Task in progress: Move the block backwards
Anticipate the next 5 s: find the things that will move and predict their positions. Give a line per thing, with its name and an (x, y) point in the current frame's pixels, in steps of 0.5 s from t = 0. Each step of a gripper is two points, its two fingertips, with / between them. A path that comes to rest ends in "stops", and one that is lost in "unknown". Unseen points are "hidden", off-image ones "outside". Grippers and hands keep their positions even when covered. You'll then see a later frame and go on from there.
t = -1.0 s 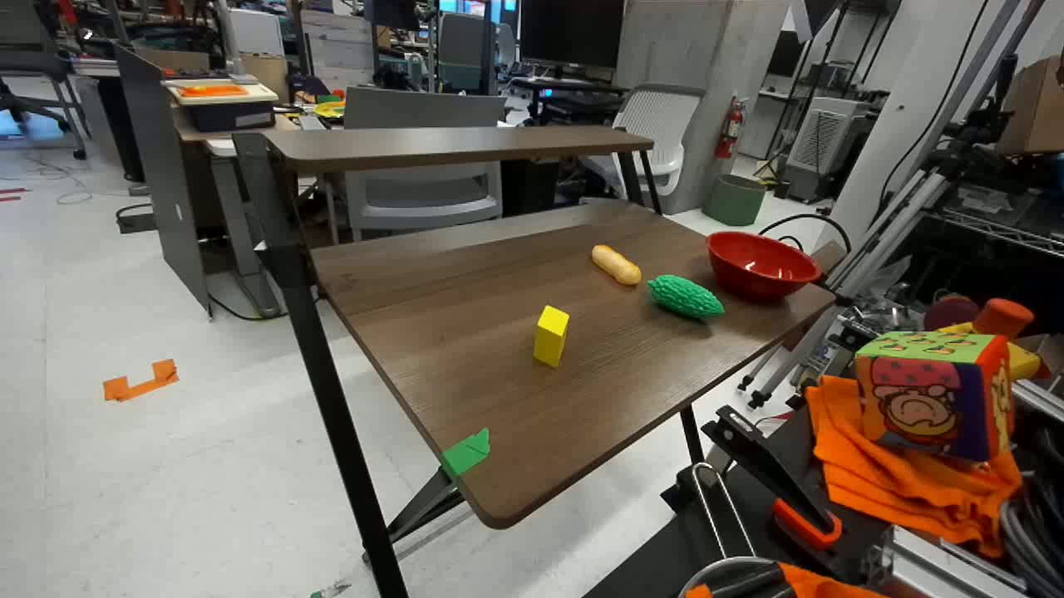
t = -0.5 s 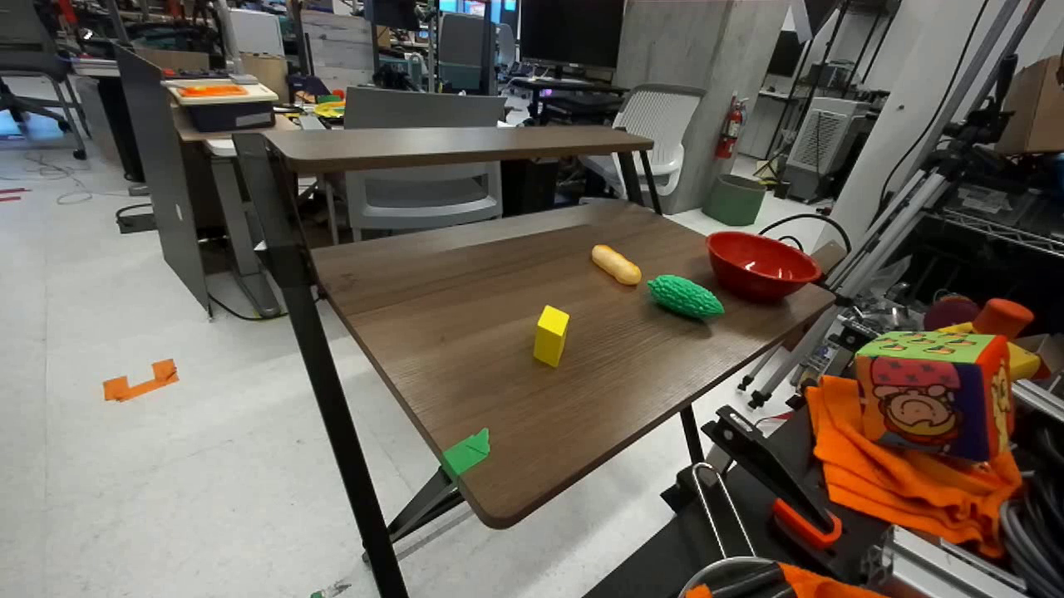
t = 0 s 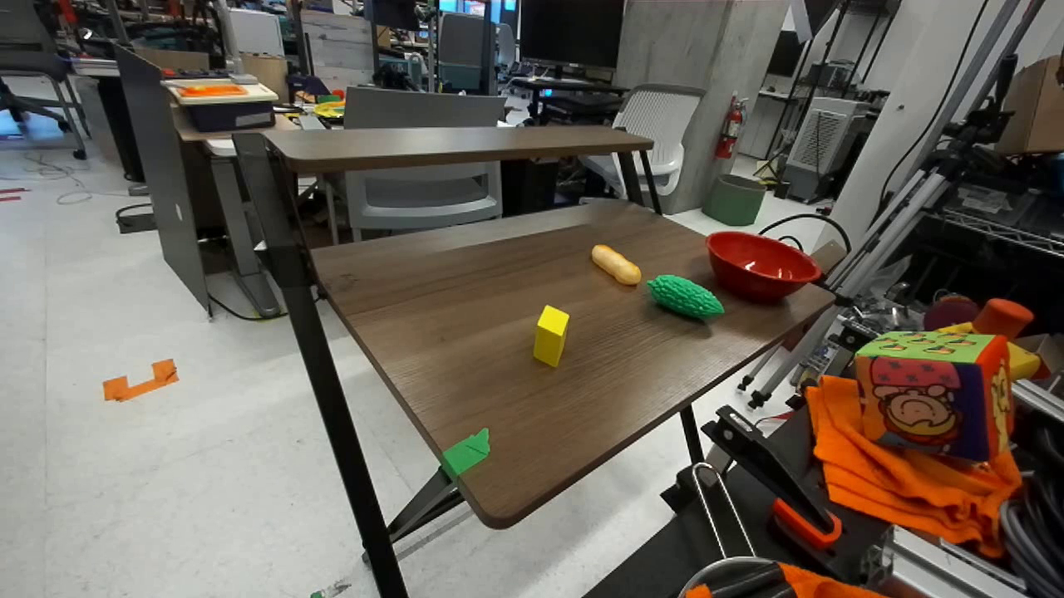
yellow block: (550, 336) (550, 336) (550, 336) (550, 336) (550, 336) (540, 322) (507, 280) (475, 238) (443, 221) (415, 240) (402, 250)
black robot gripper: outside outside (529, 198)/(653, 203) (513, 250)/(627, 250) (497, 302)/(600, 297) (482, 324)/(569, 317) (466, 284)/(531, 281) (450, 245)/(493, 246) (430, 229)/(456, 234) (402, 246)/(424, 255) (378, 254)/(408, 269)

